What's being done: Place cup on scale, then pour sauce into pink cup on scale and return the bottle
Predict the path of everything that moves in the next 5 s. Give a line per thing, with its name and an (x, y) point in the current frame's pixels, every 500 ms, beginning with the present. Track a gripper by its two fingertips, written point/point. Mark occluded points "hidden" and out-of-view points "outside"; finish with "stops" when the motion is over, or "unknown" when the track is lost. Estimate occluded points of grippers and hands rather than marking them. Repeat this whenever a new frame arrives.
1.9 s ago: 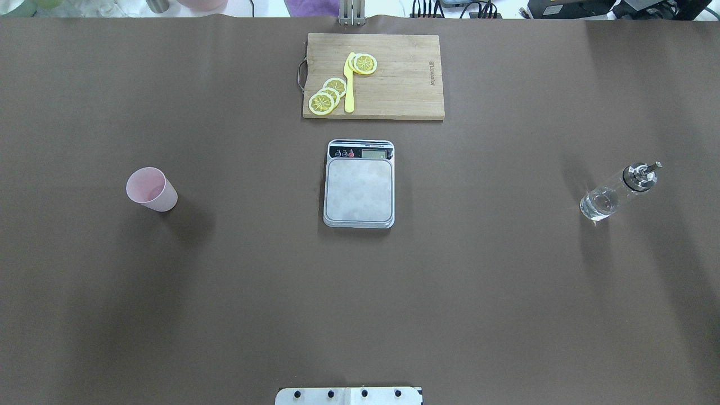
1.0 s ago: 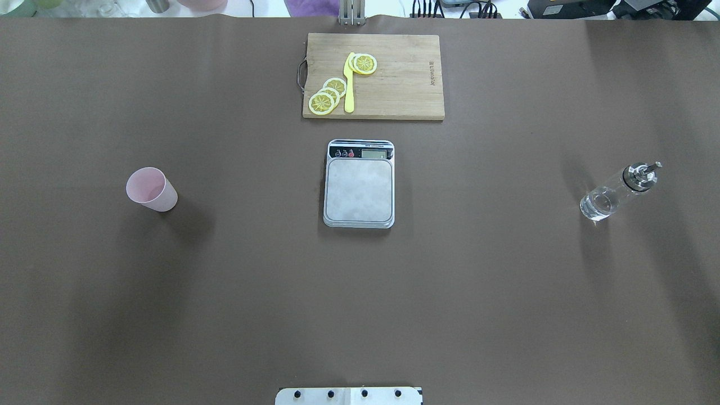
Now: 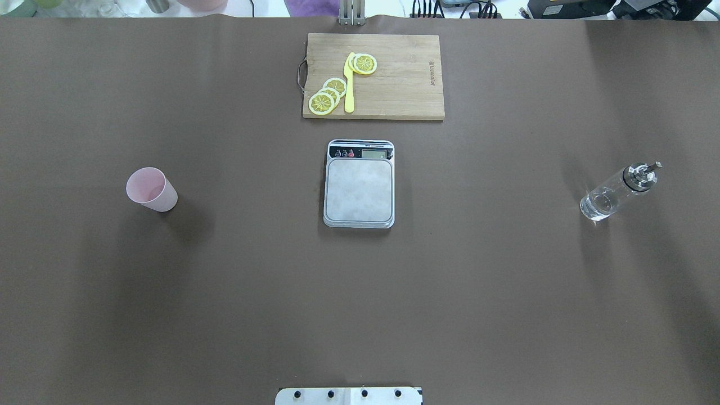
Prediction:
left gripper: outside outside outside (35, 120)/(33, 128) (94, 134)/(92, 142) (123, 140)/(120, 148) (134, 150)/(132, 158) (144, 169)/(141, 177) (143, 173)/(138, 182) (141, 179)/(135, 186) (151, 174)/(146, 180)
right gripper: outside outside outside outside (698, 163)/(696, 155) (705, 185)/(703, 177) outside outside outside outside outside

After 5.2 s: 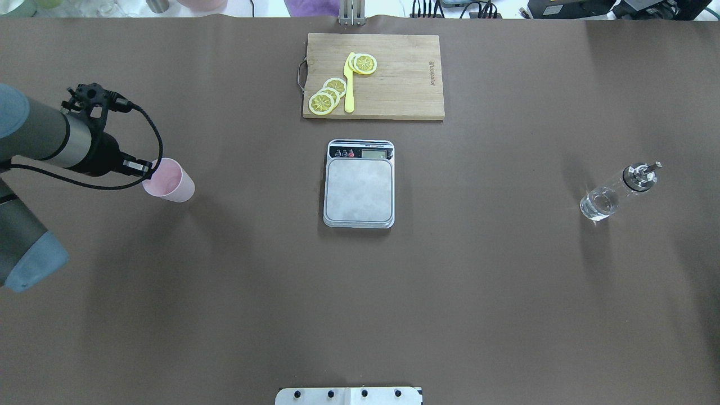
pink plastic cup: (169, 180) (232, 154) (286, 158) (338, 165) (355, 169) (359, 172) stops
left gripper: (155, 171)/(151, 178) (222, 140)/(216, 147) (275, 146)/(270, 152) (328, 155)/(323, 160) (344, 161)/(339, 165) (348, 165)/(343, 169) (349, 168)/(342, 173) (357, 169)/(338, 169) (310, 131)/(293, 134) (255, 89)/(241, 97) (101, 46)/(91, 58)

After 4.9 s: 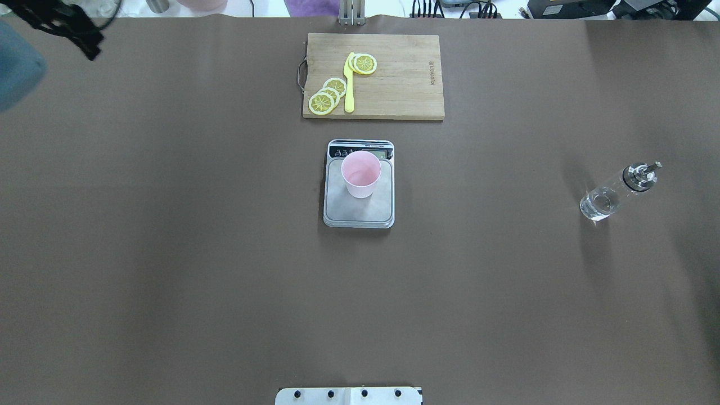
right gripper: outside outside outside outside outside (696, 188)/(708, 155) (674, 190)/(685, 157) (646, 193)/(658, 160) (641, 201)/(652, 166) (642, 212)/(652, 175) (643, 216)/(654, 179)

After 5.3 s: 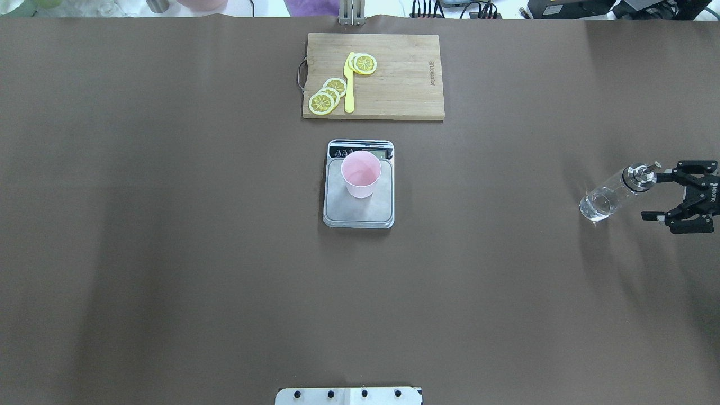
clear glass bottle with metal spout: (618, 192) (616, 191) (615, 190) (614, 189) (613, 189) (613, 189) (612, 190) (611, 187) (613, 168) (605, 154) (592, 147)
right gripper: (642, 215)/(654, 178) (630, 211)/(641, 174) (618, 207)/(629, 169) (609, 206)/(618, 169) (601, 207)/(610, 171) (599, 207)/(608, 173) (597, 205)/(604, 177) (595, 201)/(602, 175) (595, 182)/(605, 158) (587, 168)/(598, 145) (573, 161)/(586, 138)

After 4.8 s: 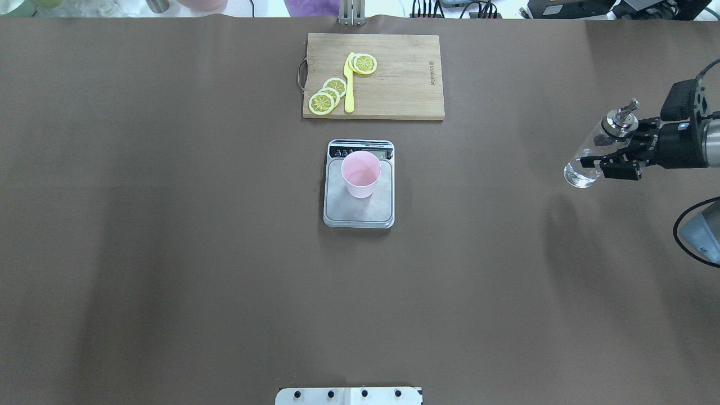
clear glass bottle with metal spout: (601, 147) (579, 145) (543, 139) (506, 150) (480, 161) hidden hidden hidden hidden hidden hidden
right gripper: (582, 161)/(594, 138) (560, 160)/(575, 138) (524, 155)/(545, 136) (491, 166)/(512, 147) (469, 177)/(491, 157) (454, 187)/(478, 165) (444, 194)/(470, 168) (442, 190)/(465, 163) (437, 183)/(457, 154) (436, 179)/(454, 149) (436, 177)/(452, 145)

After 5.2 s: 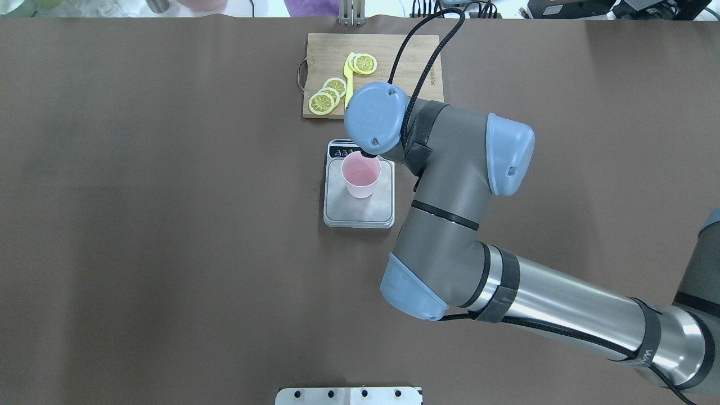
clear glass bottle with metal spout: hidden hidden hidden (448, 156) (444, 157) (439, 161) (440, 167) (441, 171) (438, 174) stops
right gripper: (435, 175)/(451, 143) (441, 175)/(455, 143) (446, 175)/(458, 142) (451, 175)/(461, 142) (451, 176)/(461, 140) (446, 180)/(458, 143) (447, 187)/(459, 150) (447, 191)/(460, 153) (445, 194)/(458, 156) stops

